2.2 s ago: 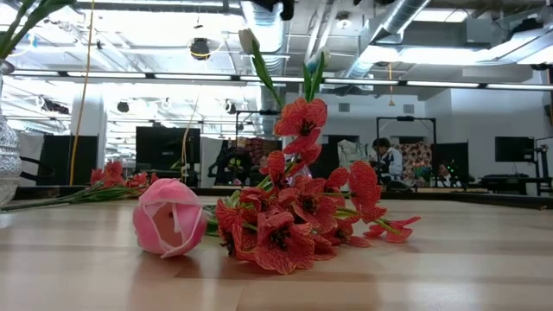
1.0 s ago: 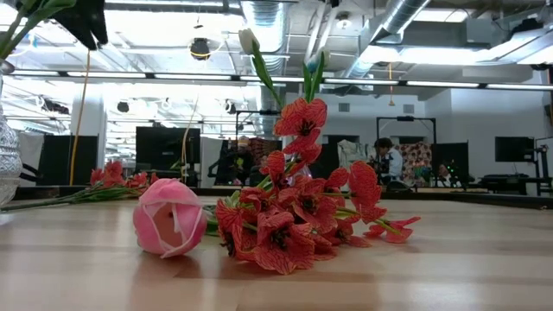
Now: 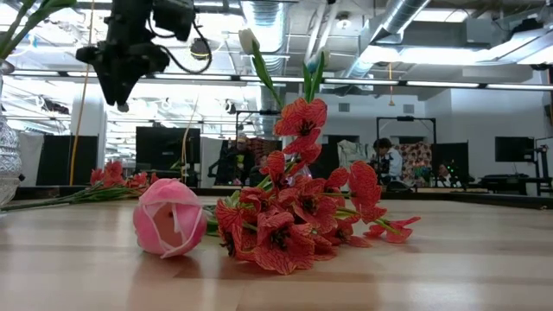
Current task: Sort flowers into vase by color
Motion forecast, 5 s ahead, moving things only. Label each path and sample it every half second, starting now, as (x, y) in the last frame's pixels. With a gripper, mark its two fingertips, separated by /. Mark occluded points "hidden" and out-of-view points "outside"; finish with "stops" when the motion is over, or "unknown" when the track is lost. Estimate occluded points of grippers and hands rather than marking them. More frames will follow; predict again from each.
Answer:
red flower bunch: (95, 186) (95, 186) (95, 186) (99, 186) (102, 186) (111, 179) (140, 128) (165, 59) (192, 31) (222, 33) (227, 36)
robot's left gripper: (111, 104)/(119, 104) (104, 116)/(113, 118) (79, 146)/(95, 150) (83, 185)/(103, 186) (78, 200)/(97, 203) (92, 200)/(93, 200) (127, 150)/(128, 150) (163, 60)/(163, 60) outside outside outside

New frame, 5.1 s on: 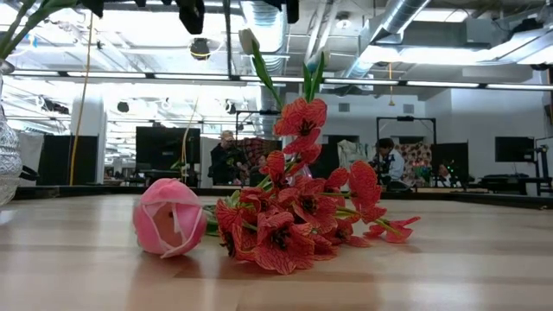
red flower bunch: (228, 36) (224, 39) (225, 39) (224, 39) (238, 27) (253, 16) hidden hidden hidden hidden hidden
robot's left gripper: outside outside outside outside outside outside outside outside outside (235, 2)/outside (235, 4)/outside

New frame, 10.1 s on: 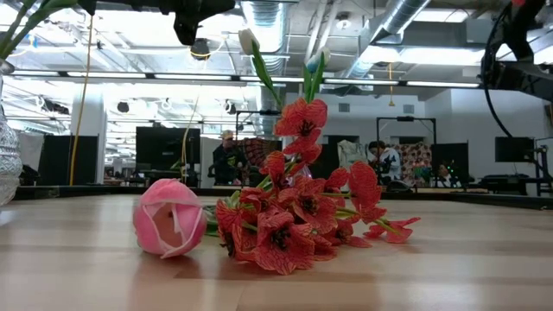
robot's left gripper: (235, 4)/outside (256, 13)/outside (274, 20)/(269, 10) (253, 25)/(242, 12) (233, 57)/(222, 49) (230, 107)/(217, 100) (219, 152)/(200, 148) (210, 158)/(187, 156) (221, 171)/(199, 172) (231, 168)/(210, 168) (212, 194)/(190, 195)

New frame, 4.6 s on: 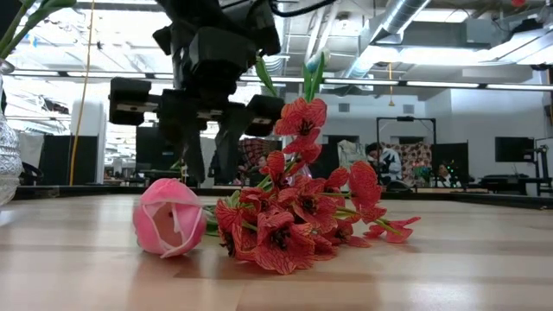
pink rose: (171, 218) (171, 218) (171, 218) (186, 217) (223, 216) (277, 166) (294, 75) (259, 15) (150, 20) (103, 17) (84, 16)
red flower bunch: (301, 207) (301, 207) (301, 207) (307, 206) (322, 204) (352, 198) (371, 202) stops
robot's left gripper: (225, 178)/(203, 178) (208, 197)/(186, 197) (177, 213)/(152, 213) (178, 217)/(154, 217) (169, 216)/(168, 216) (192, 188)/(192, 188) (236, 101)/(236, 101) (240, 34)/(240, 34) outside outside outside

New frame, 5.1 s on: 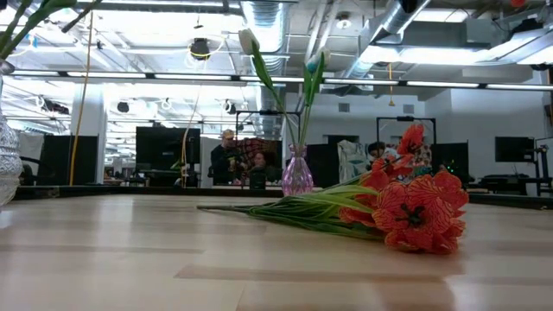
pink rose: (80, 16) (41, 10) (26, 21) (23, 23) (24, 27) (26, 27) (55, 25) stops
robot's left gripper: outside outside outside outside outside outside (86, 7)/(86, 7) (80, 20)/(80, 19) (71, 26)/(70, 18) (64, 11)/(61, 2) (53, 17)/(51, 8)

